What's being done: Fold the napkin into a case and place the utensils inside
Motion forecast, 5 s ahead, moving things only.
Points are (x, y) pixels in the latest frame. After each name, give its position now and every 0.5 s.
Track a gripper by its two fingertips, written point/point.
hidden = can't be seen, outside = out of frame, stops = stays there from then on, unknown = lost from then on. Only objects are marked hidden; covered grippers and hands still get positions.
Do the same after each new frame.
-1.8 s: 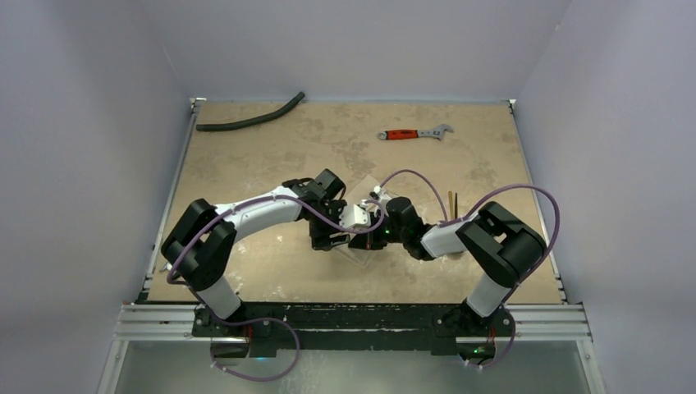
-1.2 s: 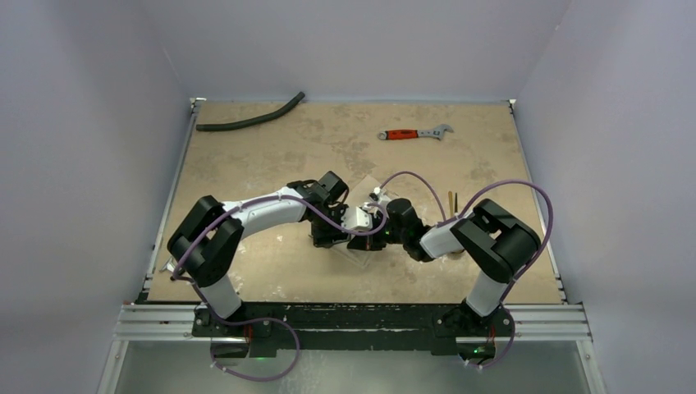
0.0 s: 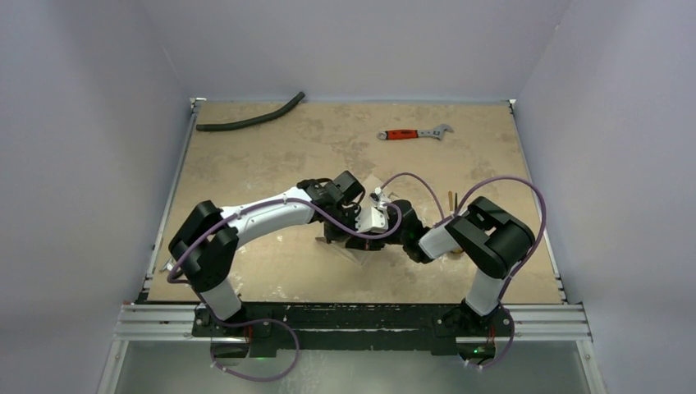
beige cloth napkin: (362, 222) (362, 223) (361, 223) (361, 224) (362, 226) (363, 230) (364, 232) stops
left gripper: (355, 238)/(350, 232) (354, 243)/(350, 237) (353, 248)/(350, 242) (351, 253)/(349, 247) (352, 255)/(350, 250) (352, 259)/(348, 255) (328, 239)/(324, 237) (328, 251)/(324, 249) (327, 256)/(323, 254) (329, 257)/(326, 253) (331, 258)/(330, 252)
right gripper: (345, 245)/(347, 247) (353, 231)/(356, 233) (364, 215)/(366, 217) (374, 198)/(376, 202) (376, 202)/(378, 205) (381, 208)/(383, 211) (382, 210)/(384, 213) (381, 212)/(383, 216) (376, 216)/(378, 219) (362, 225)/(364, 228) (348, 234)/(350, 238)

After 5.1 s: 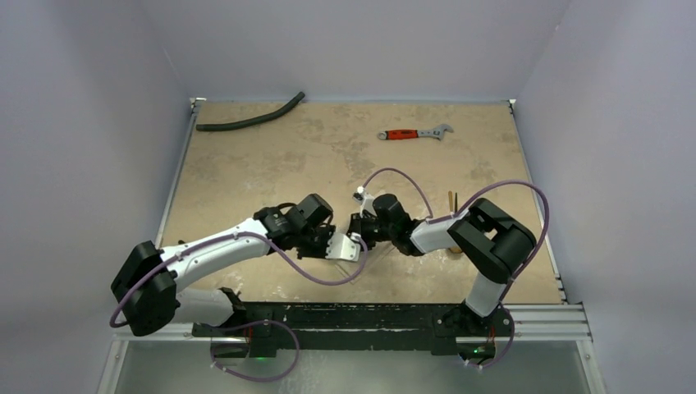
left gripper: (332, 258)/(331, 251) (337, 263)/(338, 256) (342, 268)/(345, 261) (341, 269)/(344, 262) (341, 271)/(345, 264) (340, 276)/(344, 270) (340, 277)/(344, 271) (339, 276)/(343, 269) (333, 265)/(333, 258) (329, 257)/(330, 250) (329, 255)/(331, 249)
right gripper: (345, 236)/(347, 239) (341, 244)/(344, 247) (338, 251)/(340, 255) (337, 252)/(340, 256) (337, 253)/(339, 256) (334, 257)/(336, 260) (334, 257)/(336, 260) (334, 258)/(336, 261) (335, 248)/(337, 252) (336, 228)/(338, 231) (338, 210)/(340, 213)

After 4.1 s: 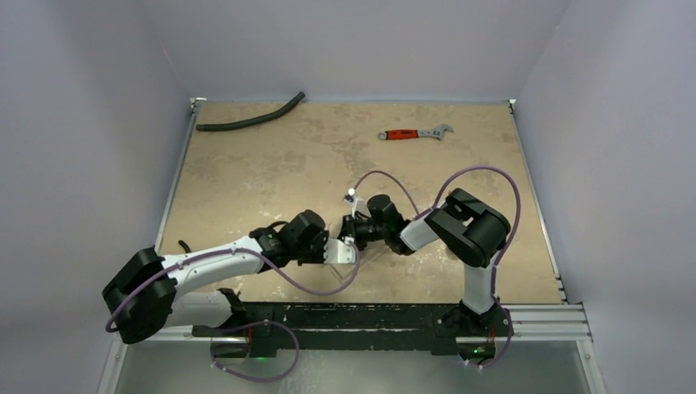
left gripper: (329, 258)/(329, 251) (329, 256)/(331, 250) (329, 255)/(332, 248) (329, 254)/(332, 247) (329, 253)/(332, 246) (339, 256)/(342, 250) (355, 268)/(360, 261) (345, 260)/(350, 253) (329, 244)/(331, 223) (324, 241)/(327, 202) (314, 250)/(325, 232)
right gripper: (334, 242)/(336, 245) (336, 223)/(338, 227) (339, 205)/(340, 208) (330, 207)/(332, 211) (324, 209)/(326, 212) (336, 204)/(338, 208) (357, 218)/(359, 221) (366, 214)/(368, 217) (371, 195)/(376, 205) (358, 178)/(367, 195) (341, 205)/(346, 211)

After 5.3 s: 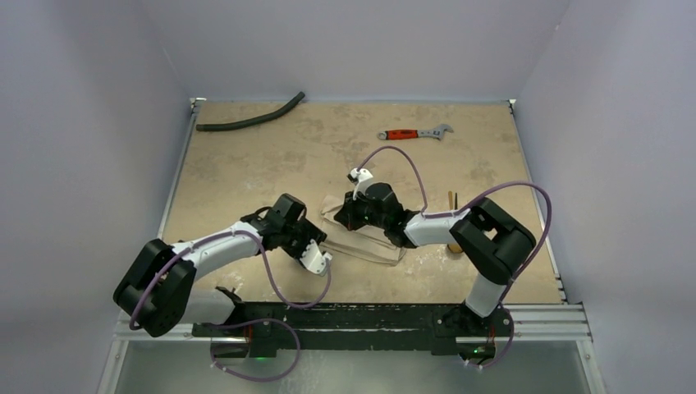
left gripper: (316, 248)/(326, 235) (319, 248)/(326, 237) (321, 248)/(326, 239) (321, 248)/(328, 239) (320, 248)/(330, 233) (325, 246)/(330, 226) (330, 245)/(334, 222) (329, 248)/(332, 239) stops
right gripper: (334, 217)/(337, 221) (334, 221)/(338, 226) (335, 226)/(338, 230) (335, 229)/(339, 233) (336, 229)/(339, 233) (336, 231)/(339, 234) (336, 231)/(339, 235) (336, 232)/(339, 235) (341, 243)/(348, 236) (346, 256)/(358, 238) (345, 263)/(357, 237)

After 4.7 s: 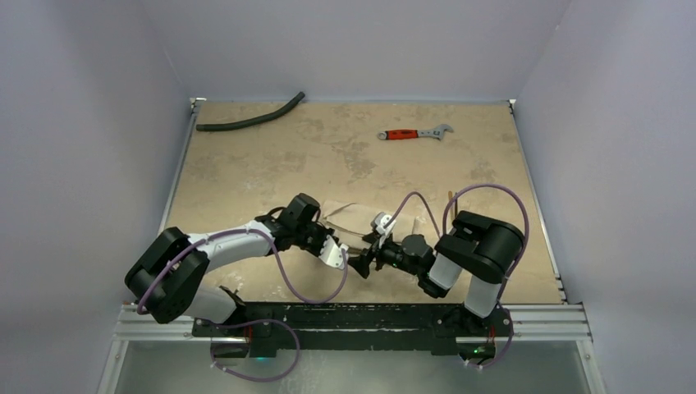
left gripper: (332, 244)/(336, 236) (328, 246)/(333, 238) (325, 248)/(329, 240) (324, 251)/(328, 244) (324, 255)/(329, 248) (321, 251)/(324, 245) (322, 250)/(325, 243) (322, 248)/(326, 241) (323, 246)/(327, 238) (324, 242)/(328, 234) (321, 230)/(324, 222)
right gripper: (348, 261)/(362, 238) (343, 265)/(353, 235) (337, 270)/(344, 233) (333, 273)/(338, 231) (331, 273)/(335, 232) (329, 269)/(332, 233) (332, 270)/(338, 232) (334, 270)/(345, 231) (336, 270)/(348, 230) (337, 266)/(346, 228) (333, 260)/(341, 227)

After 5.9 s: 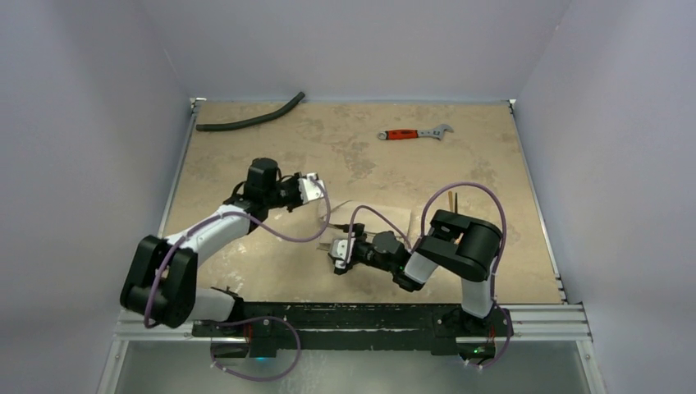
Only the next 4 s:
left gripper: (312, 204)/(311, 195) (319, 206)/(316, 199) (326, 208)/(321, 203) (333, 210)/(326, 208) (332, 210)/(325, 208) stops
right gripper: (324, 249)/(329, 225) (324, 251)/(330, 227) (324, 254)/(330, 229) (324, 256)/(331, 231) (317, 251)/(325, 231) (309, 246)/(319, 231) (306, 244)/(316, 232) (303, 250)/(313, 239) (310, 252)/(318, 243)

